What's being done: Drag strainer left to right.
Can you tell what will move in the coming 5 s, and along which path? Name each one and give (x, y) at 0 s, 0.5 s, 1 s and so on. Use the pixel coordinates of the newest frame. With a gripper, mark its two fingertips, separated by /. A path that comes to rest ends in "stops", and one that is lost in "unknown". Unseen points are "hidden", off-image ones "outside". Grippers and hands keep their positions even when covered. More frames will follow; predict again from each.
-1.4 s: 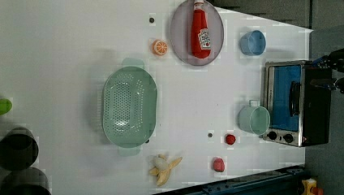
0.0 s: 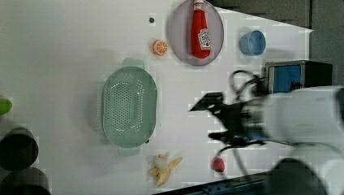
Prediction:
green plastic strainer: (130, 107) (130, 107) (144, 107) (157, 108) (152, 106) (159, 98) (187, 93) (203, 97) (219, 100) (232, 102) (235, 103)
black robot gripper: (189, 111)/(209, 136) (151, 110)/(162, 138) (154, 102)/(159, 130) (160, 95)/(160, 122) (153, 93)/(153, 122) (162, 86)/(164, 111) (185, 83)/(184, 107) (201, 87)/(200, 109) (217, 90)/(217, 111) (230, 93)/(231, 114) (231, 97)/(236, 118)

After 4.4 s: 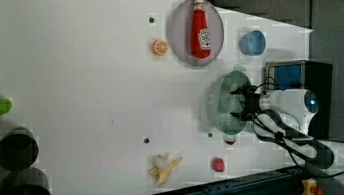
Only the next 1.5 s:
black robot gripper: (230, 93)/(230, 113) (231, 96)/(235, 117) (231, 98)/(238, 119) outside

